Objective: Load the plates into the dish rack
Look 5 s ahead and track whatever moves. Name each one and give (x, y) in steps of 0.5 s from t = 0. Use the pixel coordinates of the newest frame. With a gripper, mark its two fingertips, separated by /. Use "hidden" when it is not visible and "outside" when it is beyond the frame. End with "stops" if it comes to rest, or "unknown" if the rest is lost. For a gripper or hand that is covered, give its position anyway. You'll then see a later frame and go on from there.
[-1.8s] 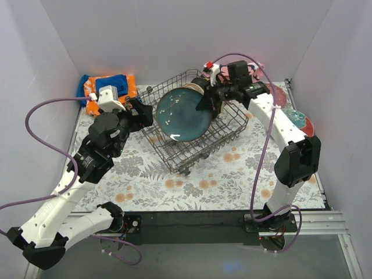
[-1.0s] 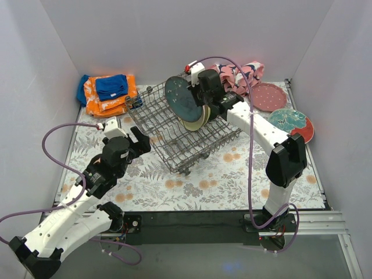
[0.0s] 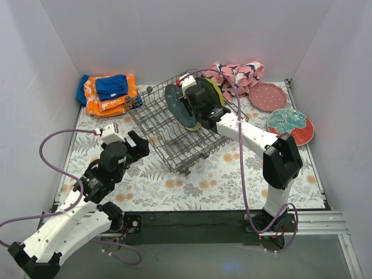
dark teal plate: (181, 106) (180, 110) (178, 113) stops
robot's left gripper: (130, 147)/(147, 140) (130, 148)/(147, 142) (131, 148)/(148, 142) (132, 149)/(149, 142) (134, 149)/(151, 143) (148, 144)/(165, 141) (163, 144)/(178, 142) (165, 144)/(180, 142) (166, 145)/(182, 142) stops
robot's right gripper: (192, 103)/(192, 103) (190, 108)/(191, 108) (185, 108)/(187, 107) (181, 108)/(188, 104) (177, 110)/(188, 100) (216, 118)/(226, 101) (266, 145)/(280, 132) (277, 150)/(286, 135) (282, 147)/(287, 135) (284, 143)/(285, 142) (284, 143)/(285, 143)

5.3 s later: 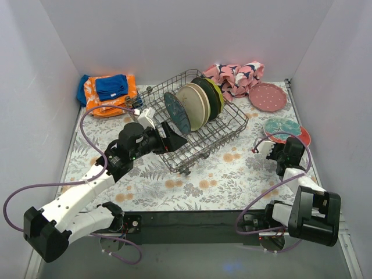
red plate with teal flower: (287, 133) (278, 137) (274, 139) (272, 141) (270, 140) (268, 142) (264, 143) (257, 142) (250, 142) (223, 146) (208, 152)
robot's left gripper: (173, 142)/(187, 140) (183, 144)/(195, 140) (193, 143)/(205, 137) (211, 151)/(224, 142) (227, 150)/(241, 138) (238, 148)/(252, 136) (247, 144)/(252, 140) (248, 143)/(250, 142) (231, 141)/(232, 140) (204, 142)/(206, 142) (188, 147)/(190, 147)
robot's right gripper: (283, 145)/(283, 144) (277, 149)/(277, 148) (273, 154)/(273, 153) (272, 154)/(273, 153) (271, 153)/(271, 152) (268, 154)/(269, 153) (265, 155)/(265, 154) (259, 158)/(259, 157) (251, 161)/(262, 143) (245, 145)/(256, 131) (226, 144)/(232, 138)

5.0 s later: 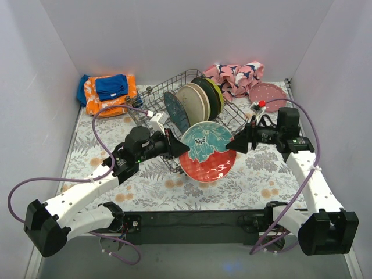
red plate with teal flower: (208, 152) (207, 150) (203, 147) (184, 135) (166, 123) (166, 113) (167, 111) (169, 114) (170, 118) stops
robot's left gripper: (188, 147)/(190, 147) (188, 145)/(189, 146) (184, 140)/(189, 141) (146, 133)/(161, 132) (124, 148)/(141, 142) (123, 153)/(139, 146) stops
robot's right gripper: (226, 145)/(232, 138) (216, 145)/(216, 144) (216, 142)/(216, 142) (209, 121)/(210, 120) (175, 114)/(175, 113) (174, 108)/(175, 107) (174, 103)/(175, 102) (174, 103)/(175, 102) (176, 114)/(177, 113) (173, 111)/(176, 109) (173, 106)/(177, 103)

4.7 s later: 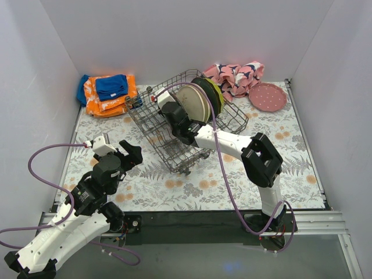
red plate with teal flower: (170, 117) (171, 117) (171, 118) (166, 121) (161, 126) (159, 131) (159, 131) (159, 131) (159, 131) (160, 129) (161, 125)
robot's left gripper: (123, 153)/(139, 146) (123, 154)/(140, 146) (124, 154)/(140, 147) (125, 154)/(142, 147) (131, 150)/(147, 144) (135, 149)/(151, 142) (137, 142)/(152, 132) (136, 140)/(146, 130) (141, 141)/(148, 133) (143, 131)/(147, 127) (146, 120)/(149, 117)
robot's right gripper: (173, 109)/(176, 106) (174, 106)/(178, 104) (175, 105)/(180, 102) (175, 103)/(182, 98) (174, 103)/(181, 98) (167, 116)/(175, 104) (182, 119)/(188, 102) (202, 121)/(210, 105) (207, 120)/(215, 104) stops

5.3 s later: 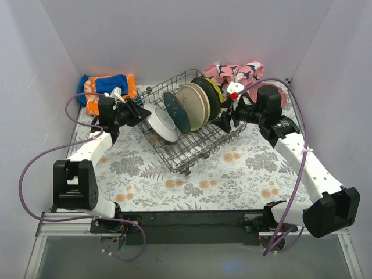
red plate with teal flower: (161, 123) (164, 121) (166, 120) (167, 120) (170, 119) stops
robot's left gripper: (148, 115)/(151, 112) (153, 113)/(155, 111) (160, 111)/(161, 110) (163, 111)/(164, 109) (167, 110)/(168, 108) (169, 109)/(170, 108) (171, 109)/(173, 108) (170, 109)/(172, 108) stops
robot's right gripper: (211, 121)/(219, 105) (211, 121)/(219, 106) (211, 121)/(218, 106) (211, 122)/(218, 107) (210, 123)/(217, 108) (209, 124)/(217, 109) (209, 124)/(216, 109) (209, 124)/(216, 109) (200, 127)/(206, 112) (179, 133)/(188, 120) (177, 125)/(188, 116)

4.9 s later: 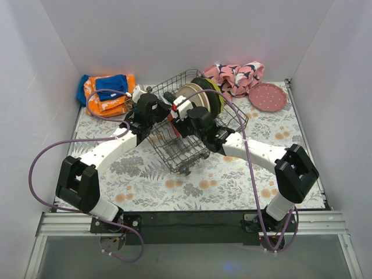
robot's left gripper: (170, 107)/(171, 106) (170, 107)/(171, 106) (170, 109)/(171, 107) (168, 110)/(170, 108) (167, 109)/(171, 102) (161, 105)/(165, 99) (165, 106)/(169, 101) (169, 103)/(173, 98) stops
robot's right gripper: (178, 125)/(189, 115) (174, 127)/(185, 118) (176, 128)/(186, 120) (178, 123)/(186, 117) (179, 122)/(186, 117) (180, 118)/(184, 115) (181, 117)/(184, 115) (180, 118)/(185, 115) (178, 116)/(186, 112) (181, 113)/(189, 109) (180, 117)/(191, 110)

